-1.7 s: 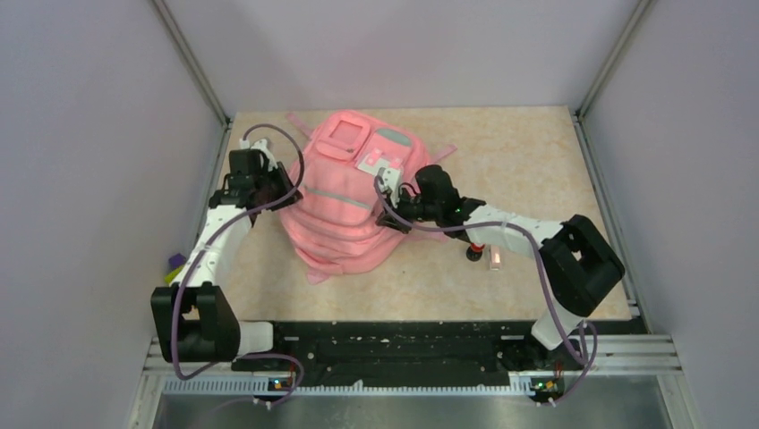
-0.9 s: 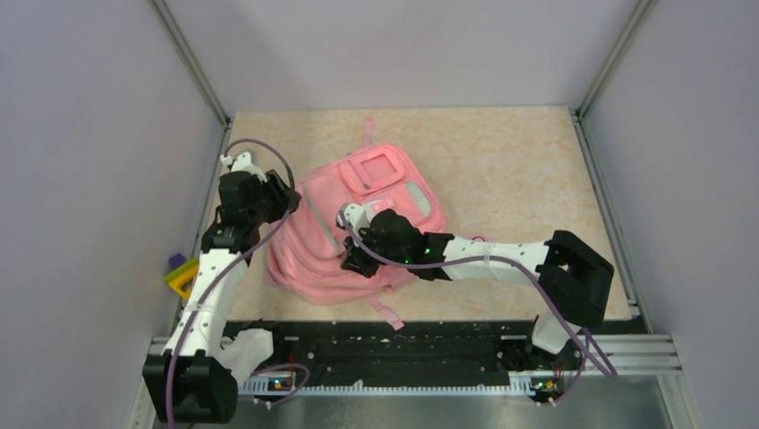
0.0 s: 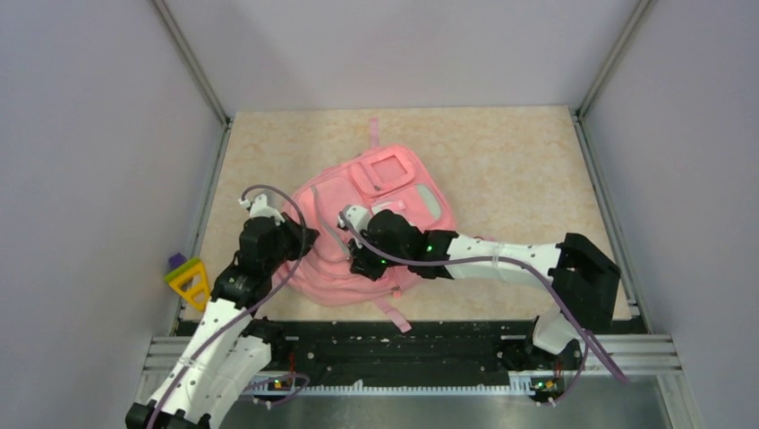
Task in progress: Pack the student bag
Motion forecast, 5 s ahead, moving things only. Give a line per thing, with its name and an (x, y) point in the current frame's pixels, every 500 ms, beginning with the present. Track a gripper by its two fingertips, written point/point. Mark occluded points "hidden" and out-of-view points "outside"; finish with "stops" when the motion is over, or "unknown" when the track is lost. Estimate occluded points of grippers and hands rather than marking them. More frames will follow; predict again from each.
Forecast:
pink backpack: (364, 225) (367, 227) (369, 228) (369, 228) (369, 228) (369, 228) (369, 228) (369, 228) (368, 225) (368, 217) (365, 203)
robot's left gripper: (317, 233)/(317, 233) (317, 232)/(317, 232) (310, 234)/(320, 229) (317, 248)/(337, 247) (322, 269)/(340, 268) (324, 272)/(334, 270) (330, 270)/(330, 270) (331, 266)/(331, 266) (331, 266)/(331, 266) (329, 251)/(329, 251) (304, 225)/(304, 225)
robot's right gripper: (350, 270)/(350, 270) (334, 276)/(334, 276) (321, 284)/(328, 272) (382, 244)/(398, 229) (404, 236)/(424, 227) (401, 242)/(422, 234) (408, 241)/(433, 237) (416, 267)/(442, 264) (415, 271)/(439, 270) (432, 222)/(432, 222) (430, 192)/(431, 192)

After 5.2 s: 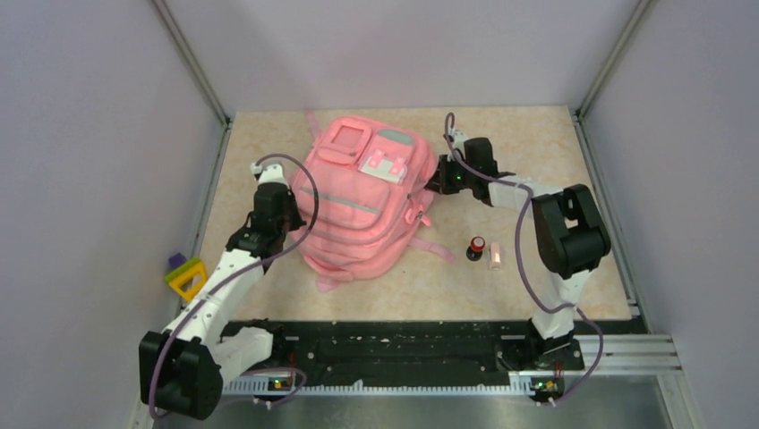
small black bottle with red cap: (476, 249) (476, 249) (476, 249) (476, 249) (476, 249) (476, 249) (475, 248) (463, 239) (433, 216) (392, 204) (381, 196)
robot's left gripper: (294, 211)/(294, 211) (302, 215)/(320, 214) (335, 213)/(353, 228) (327, 202)/(342, 219) (328, 199)/(342, 214) (332, 200)/(347, 218) (336, 205)/(347, 218) (348, 195)/(348, 195) (368, 187)/(368, 187) stops
robot's right gripper: (428, 185)/(428, 185) (436, 167)/(458, 162) (446, 197)/(469, 193) (451, 220)/(473, 215) (458, 237)/(481, 234) (469, 241)/(495, 241) (466, 248)/(486, 247) (470, 244)/(477, 244) (440, 219)/(448, 215) (395, 213)/(402, 206) (376, 203)/(383, 197)

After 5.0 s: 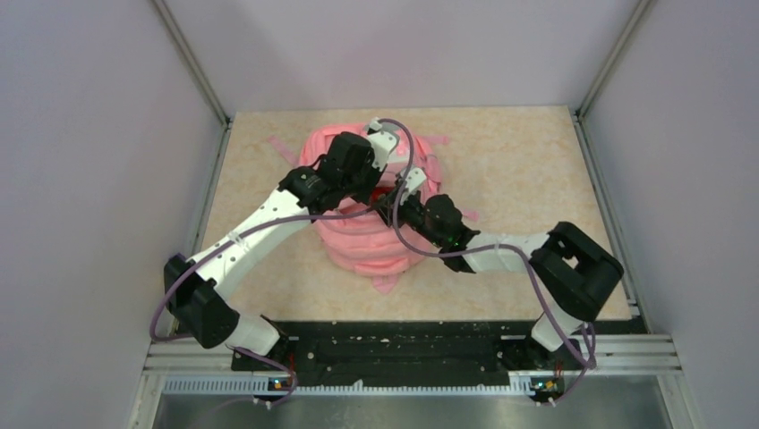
small pale pink stick: hidden hidden hidden hidden hidden (440, 226) (396, 209) (379, 200) hidden hidden hidden
robot's left gripper: (372, 186)/(372, 186) (375, 183)/(375, 183) (374, 184)/(374, 184) (371, 189)/(371, 189) (370, 191)/(370, 191) (372, 193)/(372, 193) (372, 194)/(372, 194) (370, 192)/(370, 192) (371, 189)/(371, 189) (366, 184)/(387, 197) (316, 218)/(340, 213)
robot's right gripper: (373, 200)/(381, 194) (376, 210)/(400, 193) (432, 220)/(463, 214) (478, 242)/(507, 249) (489, 260)/(495, 261) (441, 236)/(446, 235) (395, 217)/(399, 216) (383, 199)/(388, 197) (366, 191)/(387, 181) (396, 200)/(421, 186) (368, 247)/(390, 234)

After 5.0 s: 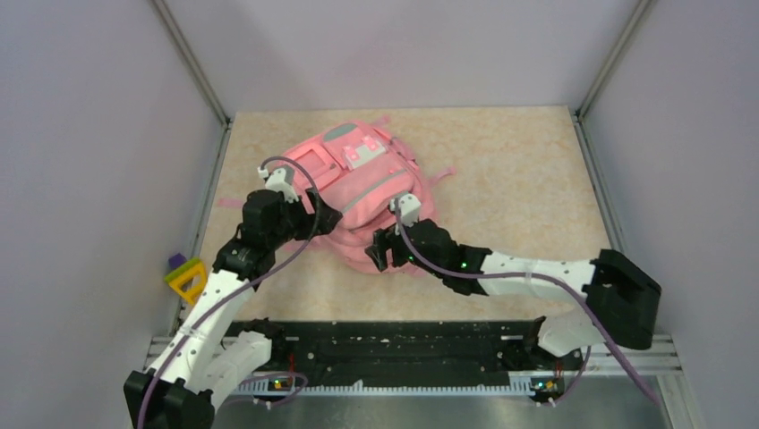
pink backpack: (358, 196) (358, 195) (358, 194) (358, 194) (358, 194) (359, 192) (364, 181) (365, 180) (365, 180) (364, 181) (358, 199)
robot's left gripper: (315, 218)/(340, 213) (319, 214)/(334, 207) (317, 214)/(331, 206) (319, 211)/(332, 204) (326, 209)/(329, 207) (326, 206)/(326, 206) (326, 177)/(328, 176) (319, 200)/(337, 194) (329, 208)/(345, 200) (335, 202)/(335, 202) (313, 219)/(313, 219)
robot's right gripper: (367, 248)/(388, 235) (356, 248)/(373, 236) (352, 246)/(367, 234) (343, 239)/(356, 229) (352, 235)/(353, 234) (369, 231)/(369, 231) (402, 198)/(402, 198) (398, 202)/(398, 202) (397, 203)/(397, 203) (409, 202)/(409, 202) (425, 192)/(425, 192)

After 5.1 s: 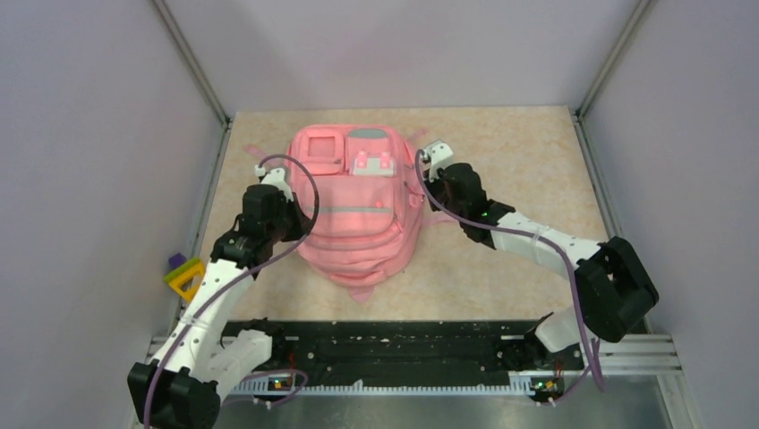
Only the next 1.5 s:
robot's right gripper: (426, 186)/(426, 186) (399, 220)/(413, 203) (398, 219)/(398, 218) (396, 210)/(399, 207)

